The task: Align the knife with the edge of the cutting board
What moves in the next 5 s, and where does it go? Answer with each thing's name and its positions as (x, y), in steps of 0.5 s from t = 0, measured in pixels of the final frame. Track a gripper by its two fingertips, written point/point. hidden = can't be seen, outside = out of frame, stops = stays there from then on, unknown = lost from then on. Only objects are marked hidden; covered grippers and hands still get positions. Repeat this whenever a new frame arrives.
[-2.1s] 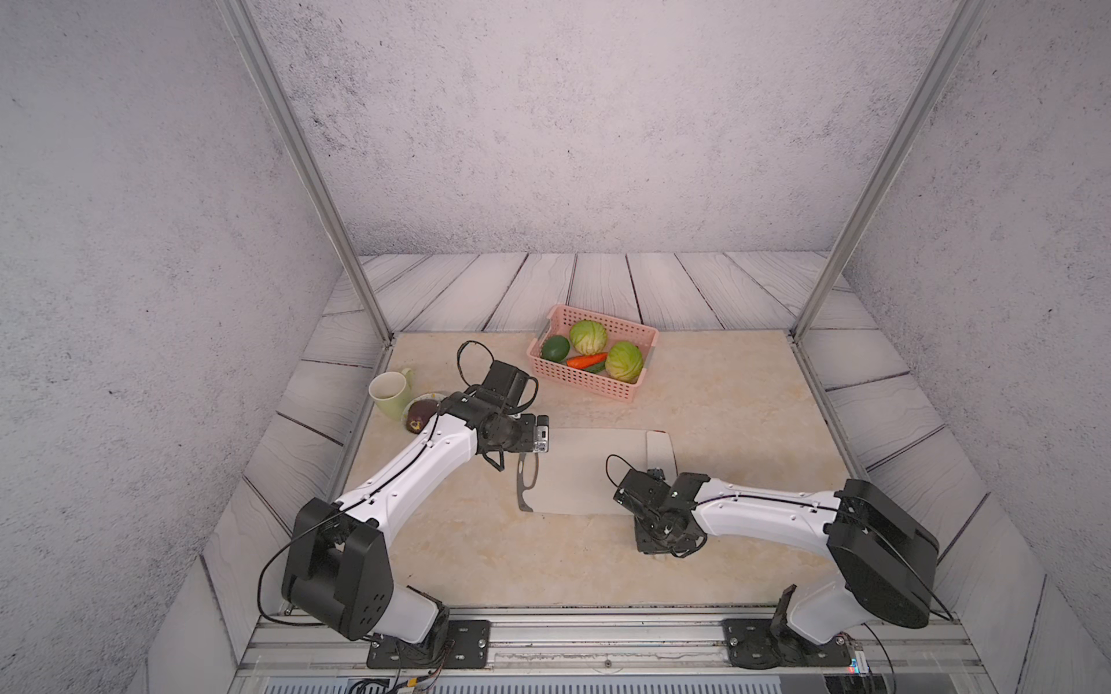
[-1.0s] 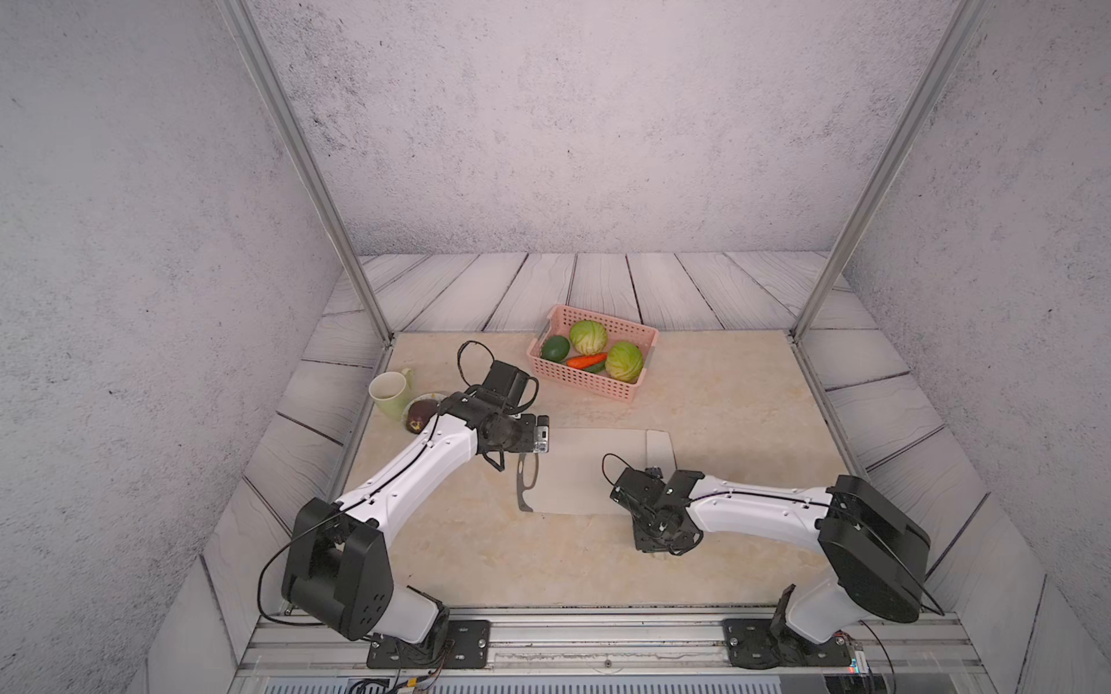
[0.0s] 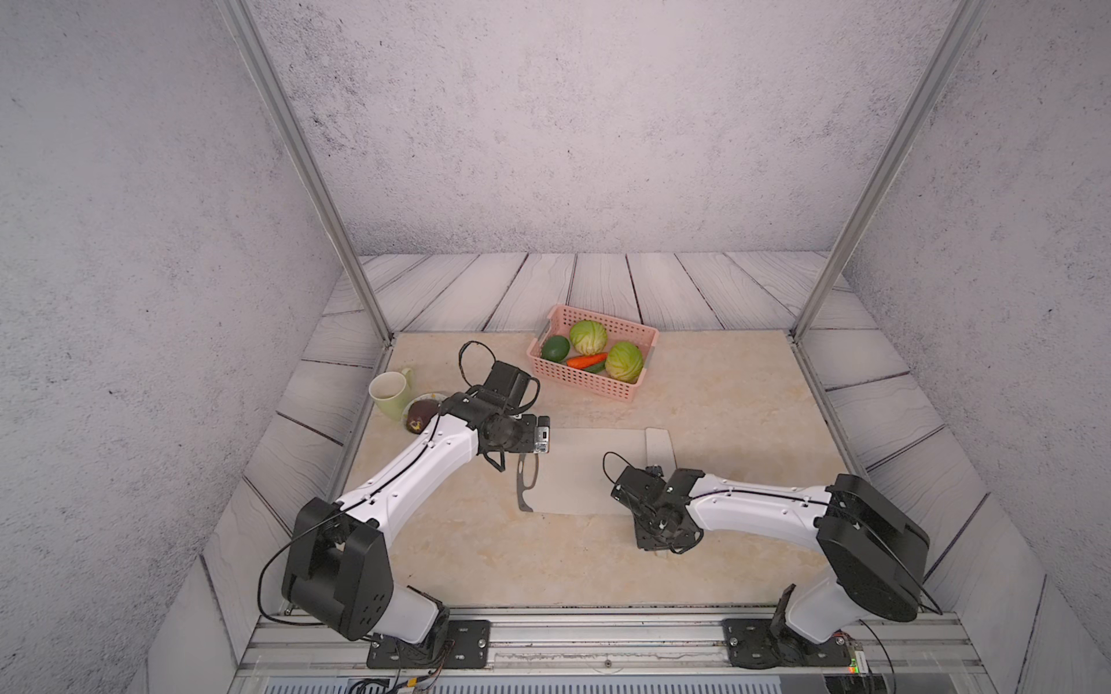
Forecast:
robot's left gripper: (501, 439)/(545, 439) (501, 439)/(545, 439) (501, 439)/(545, 439) (501, 438)/(545, 438) (500, 438)/(544, 438) (489, 427)/(534, 426) (461, 417)/(509, 413) (415, 419)/(462, 405) (395, 430)/(441, 413) stops
robot's right gripper: (650, 538)/(665, 537) (651, 538)/(666, 537) (649, 537)/(668, 536) (647, 538)/(674, 536) (635, 508)/(683, 506) (671, 470)/(718, 477) (704, 439)/(748, 455) (750, 423)/(790, 449) (763, 419)/(804, 442) stops

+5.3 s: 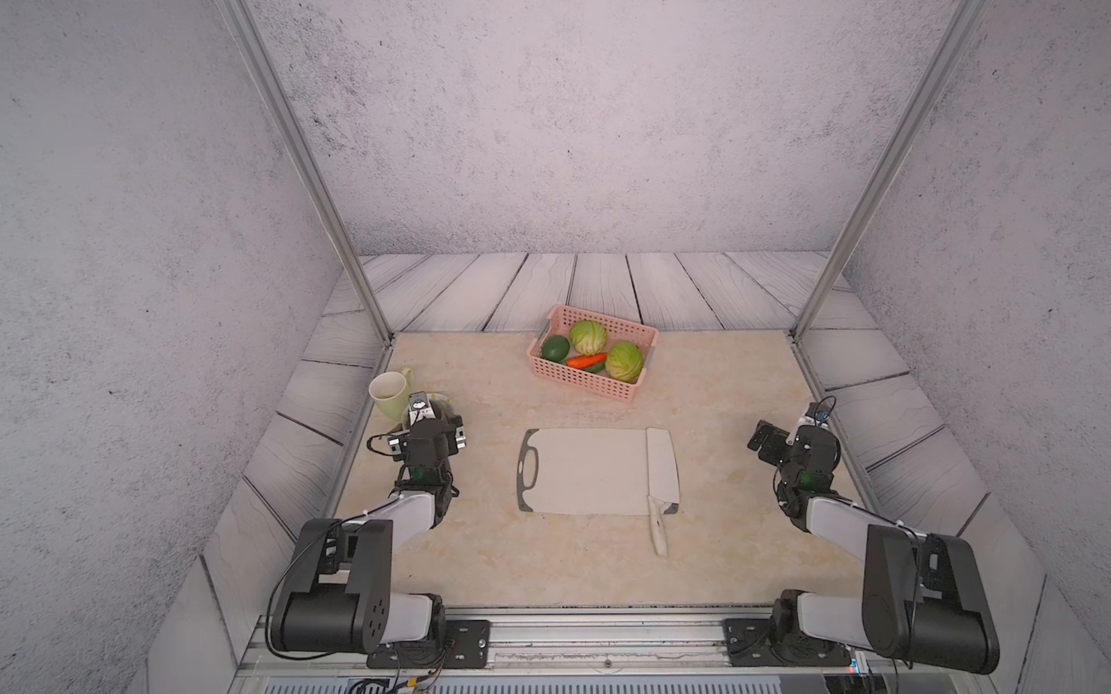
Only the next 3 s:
robot's right gripper: (761, 423)/(803, 441) (758, 422)/(801, 437) (726, 423)/(769, 427) stops

